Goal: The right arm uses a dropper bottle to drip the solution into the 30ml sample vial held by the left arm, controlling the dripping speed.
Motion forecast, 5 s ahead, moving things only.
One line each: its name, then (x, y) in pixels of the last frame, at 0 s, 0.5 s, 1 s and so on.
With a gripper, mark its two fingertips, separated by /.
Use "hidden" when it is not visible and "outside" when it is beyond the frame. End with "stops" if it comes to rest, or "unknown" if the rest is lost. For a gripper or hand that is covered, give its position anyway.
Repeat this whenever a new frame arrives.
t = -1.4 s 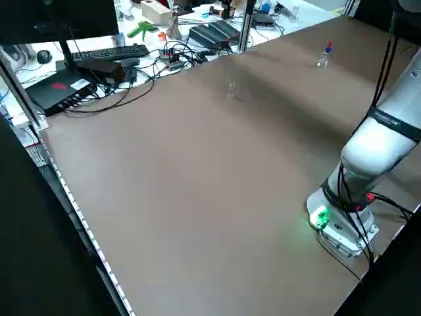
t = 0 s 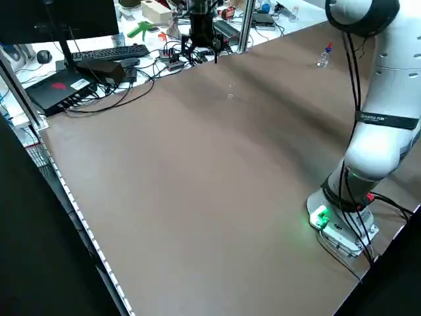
left gripper: (189, 65)/(216, 63) (190, 69)/(214, 71) (192, 73)/(212, 80) (198, 77)/(216, 86) (207, 81)/(223, 91) (215, 86)/(231, 96) (219, 86)/(233, 97) (222, 86)/(235, 96) (225, 87)/(234, 95) (228, 88)/(234, 93) (229, 87)/(235, 92)
right gripper: outside outside (326, 32)/(339, 36) (326, 35)/(339, 38) (326, 39)/(337, 41) (326, 43)/(336, 45) (327, 43)/(334, 45) (328, 43)/(333, 45) (328, 43)/(332, 45) (328, 43)/(332, 45) (329, 40)/(333, 41)

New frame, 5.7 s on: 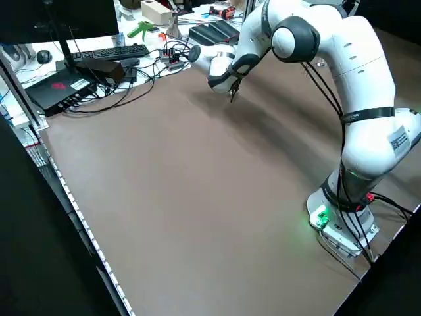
clear glass sample vial: (234, 89) (242, 82) (250, 75) (265, 68) (279, 62) (286, 59) (291, 56) stops
left gripper: (232, 86)/(237, 91) (239, 79)/(245, 84) (247, 73)/(252, 77) (263, 66)/(268, 71) (277, 60)/(283, 65) (284, 57)/(290, 61) (289, 55)/(295, 58) stops
right gripper: (332, 34)/(335, 36) (332, 29)/(336, 30) (333, 24)/(337, 25) (324, 23)/(328, 24) (314, 23)/(318, 24) (305, 26)/(309, 27) (299, 29)/(302, 30) stops

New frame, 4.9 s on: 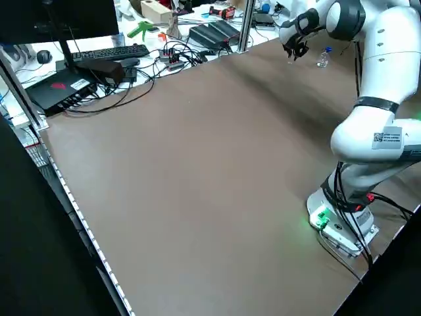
clear glass sample vial: (291, 57) (291, 57) (290, 57) (280, 56) (259, 62) (234, 71) (229, 79) (224, 86) stops
left gripper: (289, 55)/(295, 59) (289, 55)/(295, 59) (288, 55)/(294, 59) (277, 55)/(283, 59) (256, 60)/(261, 64) (232, 69)/(238, 73) (227, 77)/(233, 81) (221, 84)/(227, 89) (218, 86)/(228, 93) (215, 84)/(231, 94) (216, 73)/(235, 78)
right gripper: (297, 31)/(301, 32) (297, 31)/(301, 32) (298, 29)/(302, 30) (304, 24)/(308, 26) (314, 21)/(317, 23) (325, 20)/(329, 21) (329, 22)/(333, 23) (334, 24)/(338, 25) stops

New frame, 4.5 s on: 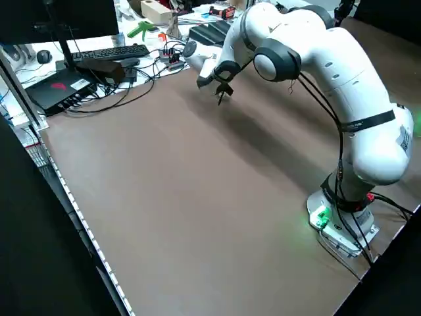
dropper with red bulb: hidden hidden hidden hidden hidden (333, 37) (332, 40) (330, 46) (328, 50) stops
left gripper: (214, 84)/(231, 95) (216, 74)/(235, 79) (218, 63)/(239, 62) (219, 54)/(241, 51) (221, 44)/(243, 42) (222, 35)/(244, 33) (223, 28)/(243, 27) (224, 23)/(243, 21) (224, 20)/(245, 18) stops
right gripper: (335, 26)/(339, 27) (335, 26)/(338, 28) (334, 27)/(338, 28) (334, 28)/(338, 29) (334, 28)/(338, 30) (334, 29)/(338, 31) (332, 33)/(337, 33) (331, 35)/(337, 35) (335, 27)/(341, 26) (340, 15)/(347, 15) outside

